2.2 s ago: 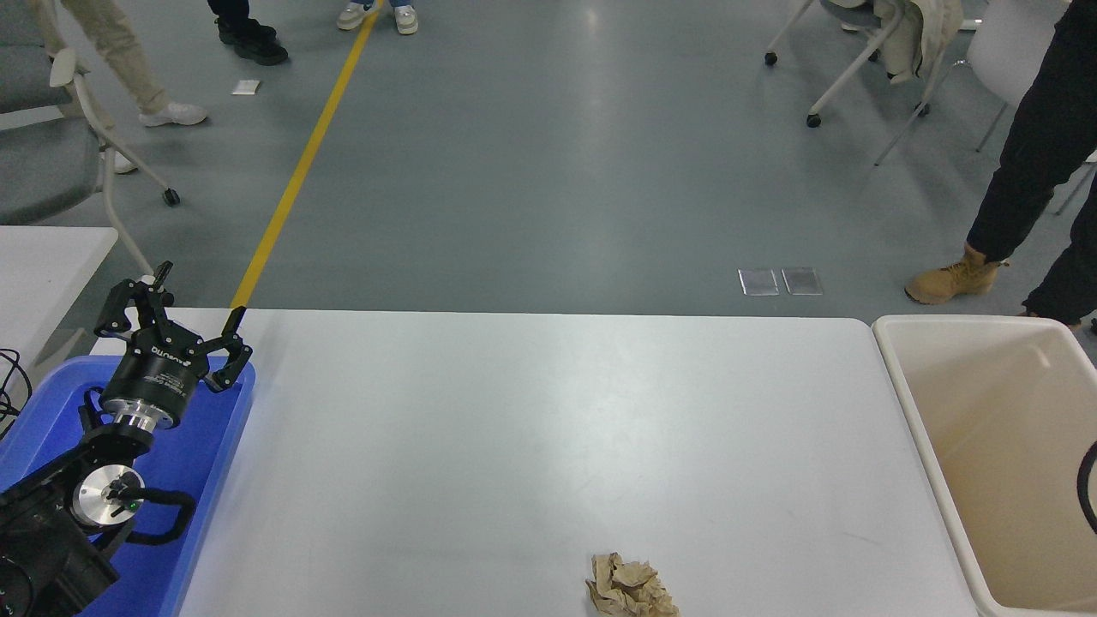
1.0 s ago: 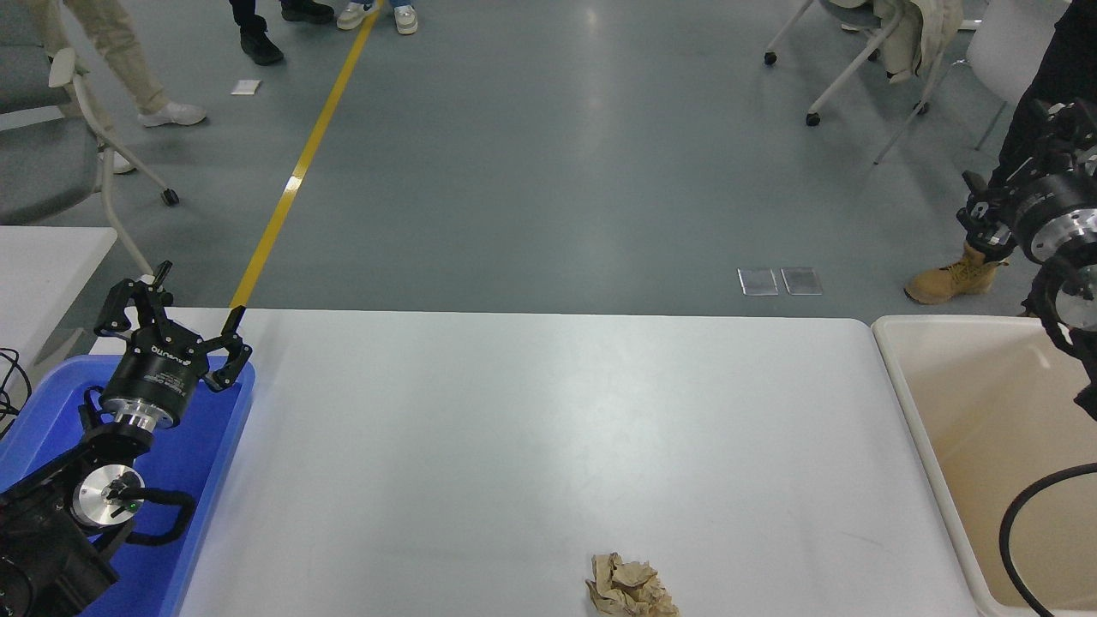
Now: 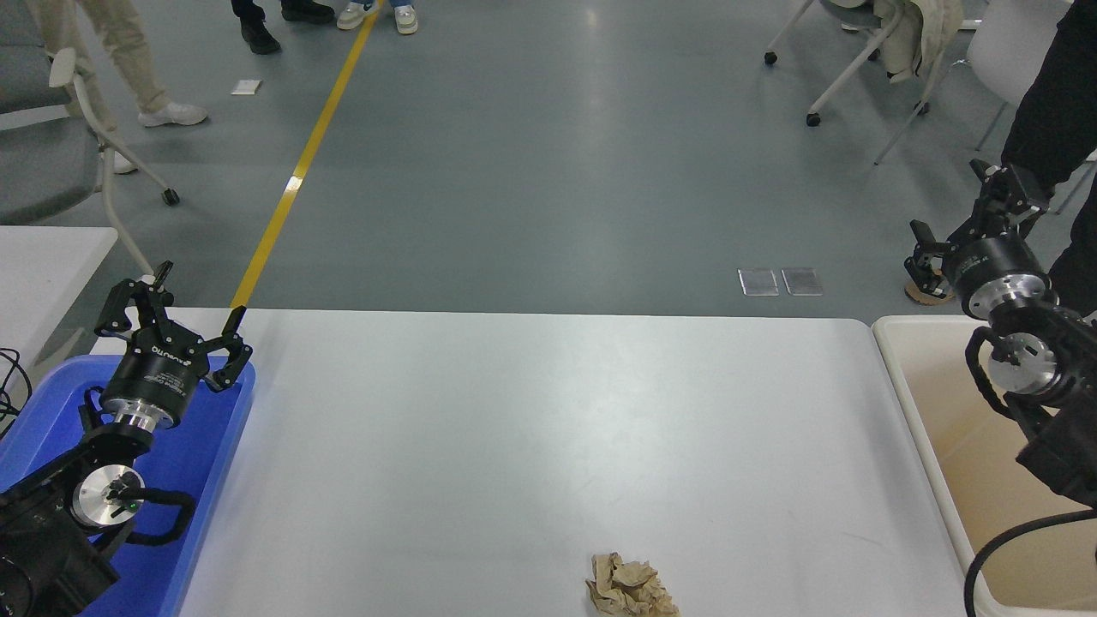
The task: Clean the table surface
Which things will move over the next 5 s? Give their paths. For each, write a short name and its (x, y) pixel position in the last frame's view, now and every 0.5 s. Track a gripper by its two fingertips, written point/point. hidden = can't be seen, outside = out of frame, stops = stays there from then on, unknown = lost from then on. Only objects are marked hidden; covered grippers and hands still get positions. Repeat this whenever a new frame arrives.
robot's right gripper: (983, 156)/(924, 212) (976, 159)/(918, 215) (974, 116)/(931, 181) (910, 108)/(923, 168) (865, 55)/(895, 111) (730, 156)/(788, 172) (639, 334)/(694, 305) (694, 488)/(733, 435) (629, 578)/(659, 514) (576, 593)/(606, 532) (591, 614)/(621, 555)

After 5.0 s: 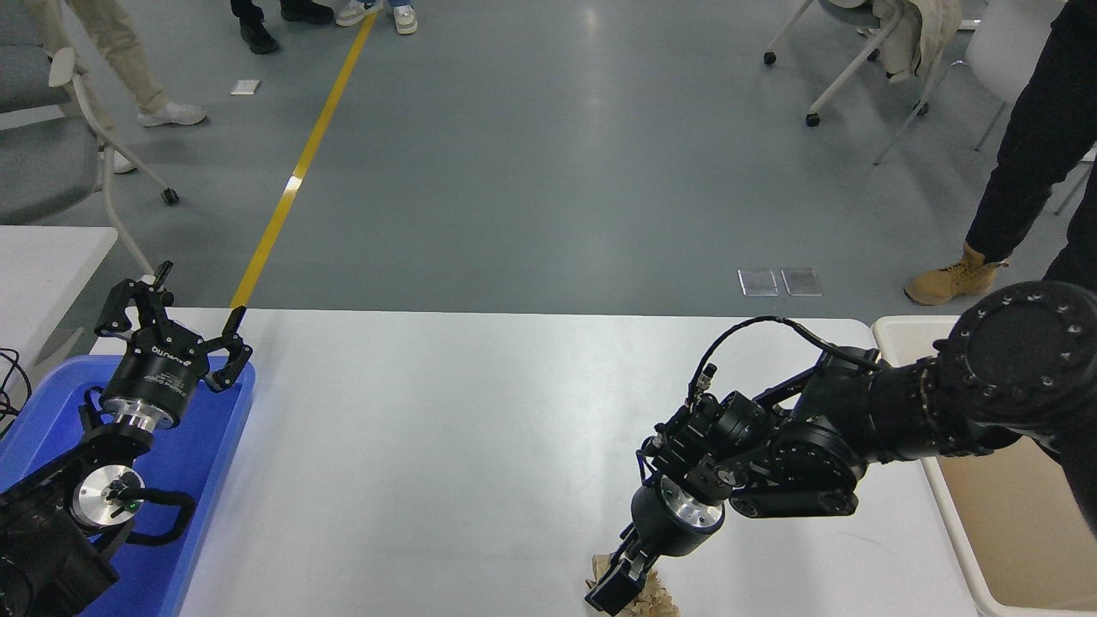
crumpled brown paper: (631, 590) (631, 590) (627, 590) (622, 591) (622, 588) (626, 568) (629, 521) (619, 412) (611, 310) (691, 206) (897, 135)
robot's right gripper: (591, 614)/(621, 554) (621, 615)/(651, 559) outside/(655, 584) outside/(646, 605) outside/(636, 608) (634, 596)/(634, 596) (639, 533)/(639, 533) (629, 432)/(629, 432) (602, 325)/(602, 325) (688, 199)/(688, 199) (894, 142)/(894, 142)

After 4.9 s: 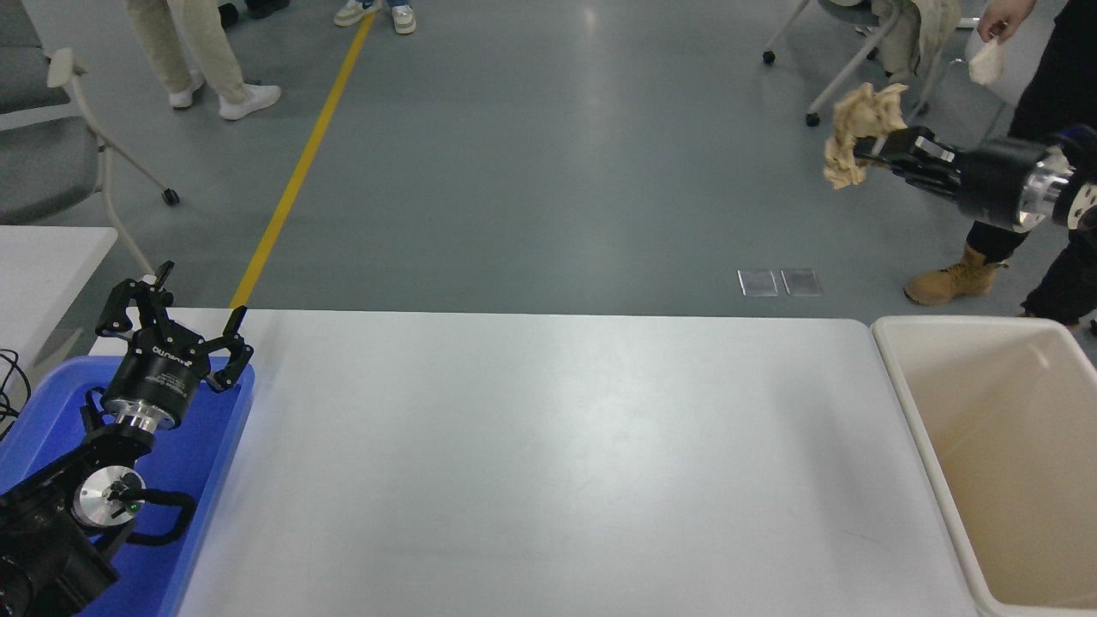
crumpled brown paper: (864, 134) (1033, 142) (1076, 161) hidden hidden (1093, 276) (1083, 337) (1074, 401) (1039, 439) (1024, 463) hidden
robot's right gripper: (858, 145)/(858, 145) (1024, 153)/(1024, 153) outside outside outside outside outside (1083, 407)/(1083, 407) (1034, 449)/(1034, 449) (1046, 443)/(1015, 474) (1066, 433)/(1018, 482)

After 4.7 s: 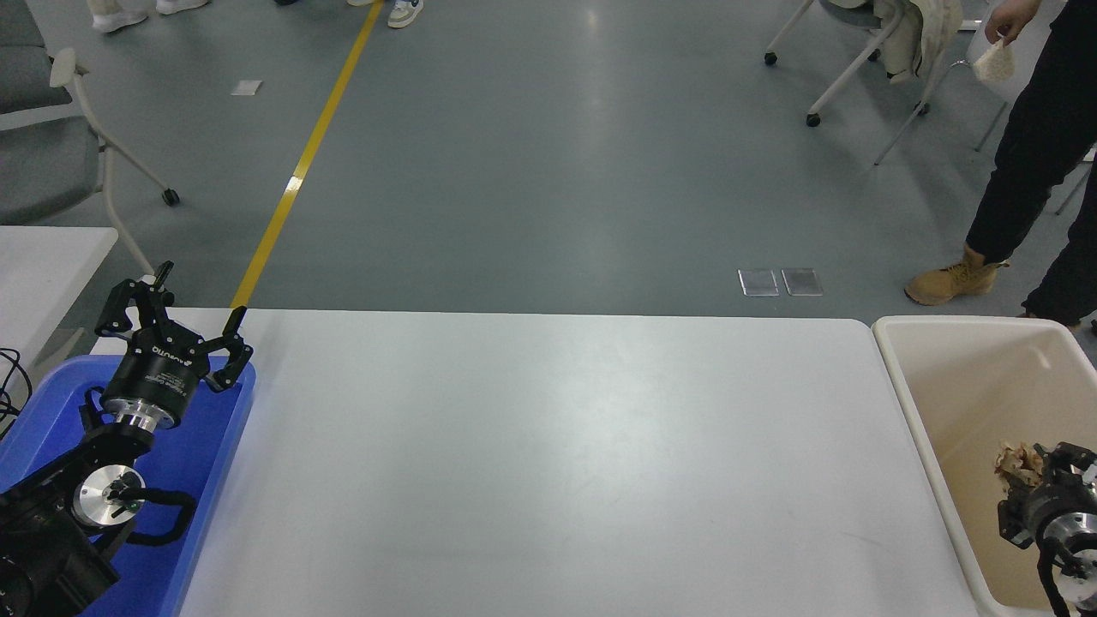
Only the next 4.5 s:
robot's right gripper: (1059, 437)/(1014, 481) (1074, 416)/(1030, 468) outside outside (1031, 71)/(997, 141) (895, 115)/(871, 174) (890, 194)/(867, 246) (938, 231)/(908, 281) (973, 220)/(933, 270) (973, 216)/(934, 266)

